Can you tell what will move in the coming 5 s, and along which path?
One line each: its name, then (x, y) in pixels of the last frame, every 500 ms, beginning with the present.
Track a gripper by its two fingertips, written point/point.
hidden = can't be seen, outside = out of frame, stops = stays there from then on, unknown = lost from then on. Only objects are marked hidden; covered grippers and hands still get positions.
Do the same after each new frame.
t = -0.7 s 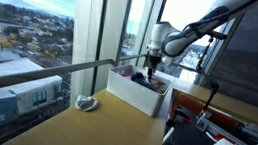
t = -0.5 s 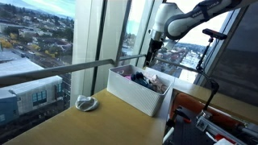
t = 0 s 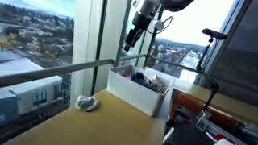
white-grey sock: (87, 104) (87, 104) (87, 104) (87, 104) (91, 101) (95, 98) (109, 70) (120, 54) (125, 66) (128, 75) (129, 75)
gripper: (131, 47)/(126, 51) (98, 70)/(90, 80) (90, 82)/(84, 93) (90, 91)/(85, 102) (93, 103)/(89, 111) (97, 101)/(96, 102) (105, 74)/(105, 74) (129, 46)/(129, 46) (138, 53)/(138, 53) (140, 54)/(138, 56) (136, 62)/(133, 67)

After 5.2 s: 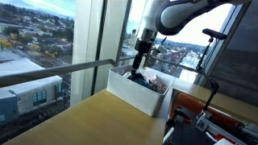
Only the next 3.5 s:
white-grey sock: (129, 75) (129, 75) (129, 75) (129, 75) (129, 75) (126, 77) (122, 78) (119, 80)
white ribbed laundry basket: (139, 89) (139, 89) (139, 89) (139, 89) (139, 89) (136, 92) (134, 94) (131, 97)
gripper: (136, 68)/(133, 74) (136, 81)/(134, 88) (136, 85)/(134, 92) (136, 85)/(134, 93) (136, 83)/(133, 90) (134, 89)/(131, 97) (130, 92)/(127, 102) (126, 93)/(124, 104)

